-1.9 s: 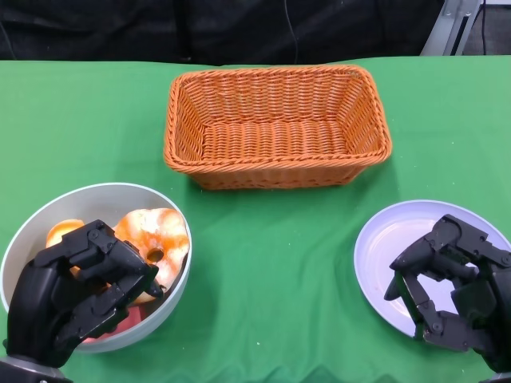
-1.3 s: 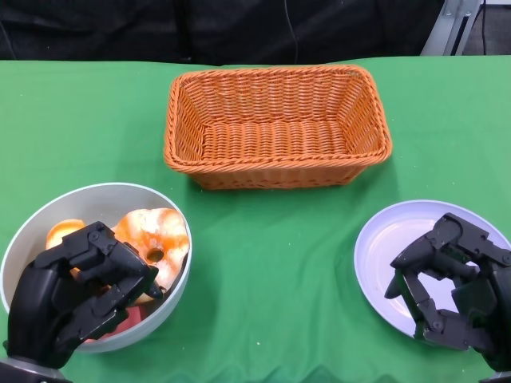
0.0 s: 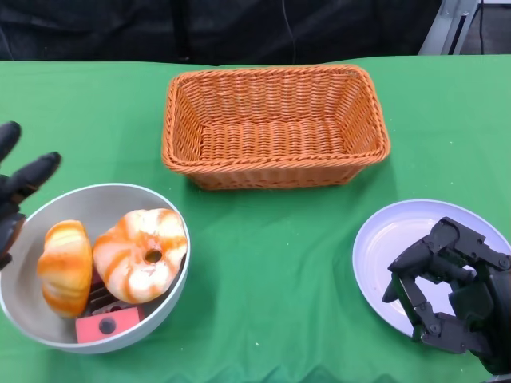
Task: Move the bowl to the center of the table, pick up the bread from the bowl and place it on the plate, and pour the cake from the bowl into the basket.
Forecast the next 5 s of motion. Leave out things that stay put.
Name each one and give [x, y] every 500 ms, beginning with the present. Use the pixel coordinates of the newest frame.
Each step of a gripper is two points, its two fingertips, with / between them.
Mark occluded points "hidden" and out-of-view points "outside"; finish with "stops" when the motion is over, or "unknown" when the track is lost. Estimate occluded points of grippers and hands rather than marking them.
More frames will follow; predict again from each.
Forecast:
grey bowl: [96, 267] [96, 267] [96, 267] [96, 267] [99, 267] [116, 264] [159, 266] [191, 268] [217, 270] [245, 276] [259, 282]
golden ring-shaped bread: [68, 266] [68, 266] [68, 266] [68, 266] [71, 265] [88, 266] [131, 272] [163, 275] [189, 278] [215, 284] [228, 290]
pale orange-striped ring bread: [143, 255] [143, 255] [143, 255] [144, 255] [147, 256] [159, 247] [199, 244] [229, 246] [255, 250] [281, 257] [294, 260]
salmon-pink cake slice: [110, 325] [110, 325] [110, 325] [110, 325] [112, 325] [135, 319] [185, 319] [217, 321] [240, 324] [266, 333] [283, 337]
chocolate cake slice: [111, 298] [111, 298] [111, 298] [111, 298] [113, 297] [132, 293] [176, 294] [205, 296] [229, 299] [255, 305] [269, 309]
purple striped cake slice: [99, 275] [99, 275] [99, 275] [99, 275] [101, 275] [119, 274] [163, 277] hidden hidden hidden hidden
left black robot gripper: [22, 216]/[17, 125] [8, 243]/[9, 186] [9, 252]/[4, 223] [25, 234]/[4, 224] [23, 225]/[3, 225] [52, 231]/[24, 208] [107, 250]/[76, 199] [132, 256]/[107, 200] [148, 255]/[130, 197] [169, 260]/[156, 202] [184, 267]/[173, 210]
right black robot gripper: [395, 276]/[390, 268] [395, 278]/[390, 270] [394, 278]/[390, 271] [394, 279]/[390, 271] [393, 279]/[389, 271] [392, 280]/[388, 272] [391, 281]/[387, 273] [389, 282]/[385, 274] [385, 283]/[381, 275] [380, 283]/[377, 276] [377, 284]/[374, 277]

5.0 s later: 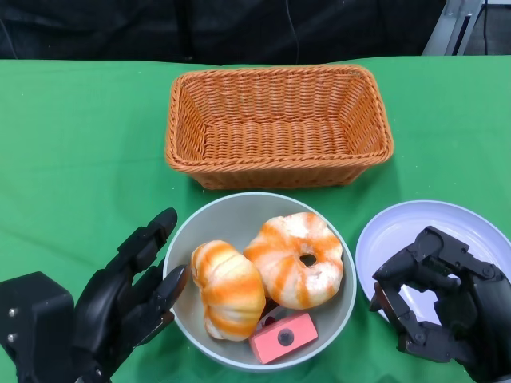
left black robot gripper: [184, 267]/[173, 210] [177, 264]/[171, 213] [161, 258]/[163, 215] [146, 253]/[155, 217] [139, 268]/[149, 249] [138, 271]/[146, 252] [141, 272]/[148, 254] [145, 275]/[152, 257] [149, 277]/[156, 259] [150, 275]/[158, 257] [151, 273]/[158, 254]
right black robot gripper: [377, 284]/[374, 277] [376, 283]/[373, 276] [378, 282]/[375, 274] [379, 280]/[377, 273] [395, 273]/[388, 254] [378, 294]/[360, 232] [342, 313]/[305, 236] [312, 319]/[267, 247] [282, 329]/[228, 263] [270, 342]/[206, 286] [266, 351]/[198, 308]

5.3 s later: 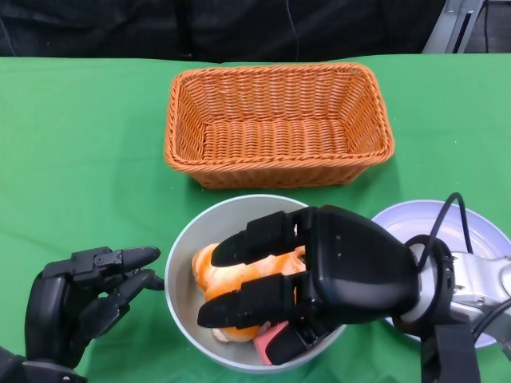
golden ring-shaped bread: [229, 292] [231, 291] [233, 296] [235, 303] [234, 305] [232, 305] [228, 304] [227, 304] [228, 306] [232, 306] [227, 297]
pale orange-striped ring bread: [291, 259] [292, 259] [291, 260] [290, 261] [289, 259] [287, 257] [282, 255] [279, 255] [281, 257] [285, 258] [278, 258]
salmon-pink cake slice: [287, 338] [289, 338] [294, 339] [300, 340] [298, 341] stops
left black robot gripper: [151, 272]/[158, 252] [153, 270]/[160, 251] [150, 270]/[155, 251] [143, 268]/[147, 249] [138, 261]/[142, 243] [131, 251]/[135, 233] [124, 243]/[128, 225] [122, 242]/[125, 223] [120, 239]/[122, 220] [121, 243]/[124, 224] [127, 246]/[130, 227]
right black robot gripper: [268, 355]/[200, 318] [266, 349]/[198, 319] [266, 337]/[199, 311] [269, 327]/[203, 302] [279, 340]/[215, 316] [279, 347]/[216, 323] [267, 346]/[204, 319] [256, 345]/[199, 319] [240, 344]/[198, 322] [240, 343]/[200, 323] [231, 327]/[195, 307]

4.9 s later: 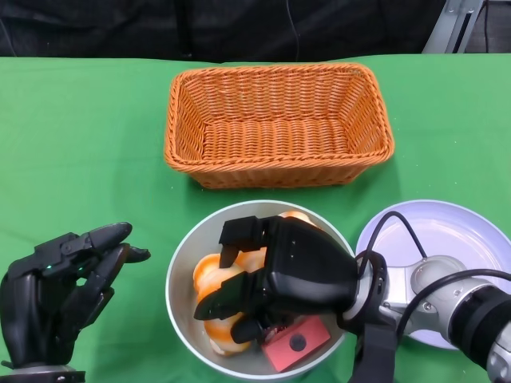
golden ring-shaped bread: [228, 303] [225, 273] [230, 260] [243, 266] [271, 259] [323, 248] [368, 212] [429, 218] [433, 247] [422, 283] [414, 305]
lavender plate: [439, 274] [439, 274] [439, 274] [439, 274] [439, 274] [439, 274] [439, 274] [439, 274] [447, 287] [457, 303] [462, 313]
left black robot gripper: [127, 246]/[130, 227] [125, 245]/[127, 227] [120, 245]/[122, 226] [117, 247]/[120, 228] [116, 247]/[119, 228] [113, 248]/[115, 230] [112, 252]/[114, 233] [104, 253]/[107, 234] [103, 254]/[105, 235] [102, 255]/[105, 236] [102, 258]/[105, 239]
right black robot gripper: [233, 334]/[196, 314] [228, 297]/[195, 279] [233, 278]/[203, 263] [244, 281]/[215, 264] [274, 272]/[248, 254] [326, 259]/[307, 242] [371, 216]/[366, 202] [448, 219]/[440, 206] [454, 241]/[443, 226] [442, 267]/[428, 250] [434, 283]/[417, 265]

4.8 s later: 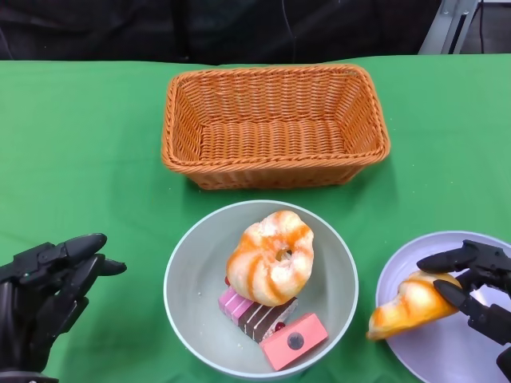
golden ring-shaped bread: [415, 305] [413, 305] [419, 291] [432, 259] [442, 265] [450, 280] [455, 293] [456, 302] [457, 311] [456, 314] [452, 315]
left black robot gripper: [102, 256]/[105, 237] [102, 261]/[105, 243] [103, 263]/[105, 244] [101, 264]/[103, 246] [99, 266]/[101, 247] [96, 267]/[99, 248] [95, 268]/[97, 249] [95, 269]/[97, 250] [94, 269]/[97, 251] [95, 272]/[98, 253] [96, 273]/[99, 255]
right black robot gripper: [435, 283]/[418, 264] [431, 282]/[415, 265] [434, 263]/[419, 247] [450, 233]/[440, 218] [459, 236]/[449, 222] [464, 246]/[454, 234] [467, 254]/[457, 242] [467, 259]/[457, 243] [468, 264]/[457, 244] [466, 263]/[457, 235] [460, 263]/[455, 223]

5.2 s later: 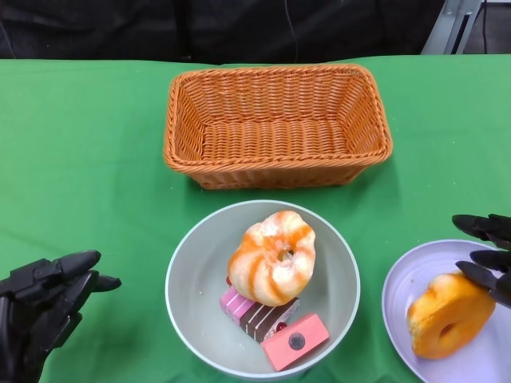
golden ring-shaped bread: [451, 315] [436, 302] [427, 294] [422, 294] [421, 294] [421, 294] [421, 294] [421, 294] hidden [421, 294] [421, 294]
left black robot gripper: [96, 273]/[99, 255] [97, 273]/[100, 255] [99, 273]/[102, 255] [100, 274]/[103, 255] [106, 268]/[109, 251] [119, 254]/[123, 235] [129, 259]/[133, 241] [126, 260]/[131, 241] [125, 262]/[129, 243] stops
right black robot gripper: [457, 264]/[454, 219] [452, 258]/[450, 204] [448, 248]/[445, 192] [432, 248]/[424, 189] [400, 272]/[382, 216] [378, 290]/[350, 239] [348, 324]/[304, 272] [328, 336]/[277, 283] [316, 319]/[267, 269] [305, 296]/[260, 249] [301, 303]/[257, 261]

